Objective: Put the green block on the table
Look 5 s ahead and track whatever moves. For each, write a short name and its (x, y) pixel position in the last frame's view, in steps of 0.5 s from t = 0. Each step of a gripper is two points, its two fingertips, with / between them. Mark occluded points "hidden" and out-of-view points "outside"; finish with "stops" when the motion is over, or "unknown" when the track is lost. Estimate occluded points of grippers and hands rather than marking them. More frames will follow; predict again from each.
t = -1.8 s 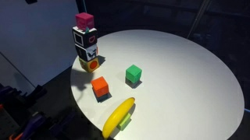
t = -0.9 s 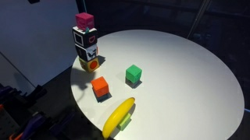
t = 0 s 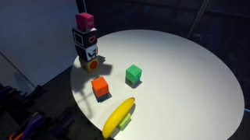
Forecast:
gripper: outside (78, 9)/(70, 3) (100, 22)/(90, 15) (117, 31)/(103, 23) (126, 42)/(110, 34) (132, 46)/(115, 37) (132, 46)/(115, 37) (135, 49)/(119, 40) (141, 55)/(126, 44) (145, 65)/(130, 55) (144, 71)/(129, 61)

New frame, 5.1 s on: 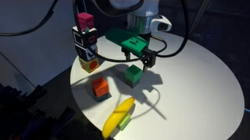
green block: (134, 73) (134, 73) (134, 73) (134, 73) (134, 73) (134, 74) (133, 74) (132, 70) (129, 64) (116, 69) (110, 72)
gripper: (144, 71)/(129, 62) (143, 68)/(128, 60) (143, 70)/(128, 62) (143, 70)/(128, 62) (142, 72)/(127, 63) (141, 74)/(127, 66) (138, 75)/(130, 70) (139, 72)/(131, 68) (134, 65)/(126, 61) (121, 69)/(113, 66) (115, 72)/(107, 69)

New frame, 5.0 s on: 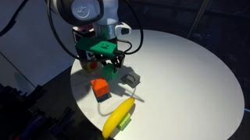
green block: (110, 72) (110, 73) (109, 74) (105, 75) (102, 79) (100, 82) (100, 84) stops
gripper: (115, 72)/(107, 69) (116, 73)/(106, 72) (114, 72)/(104, 73) (110, 74)/(100, 75) (107, 77)/(97, 79) (105, 81)/(95, 82) (108, 79)/(90, 82) (110, 73)/(92, 75) (108, 69)/(91, 66) (101, 70)/(86, 64) (92, 58)/(77, 52)

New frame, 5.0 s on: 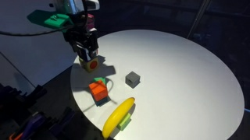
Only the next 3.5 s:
gripper: (92, 58)/(77, 52) (82, 44)/(69, 39) (71, 36)/(57, 31) (58, 26)/(44, 21) (51, 17)/(37, 12) (46, 9)/(32, 4) (42, 4)/outside (42, 5)/(28, 0)

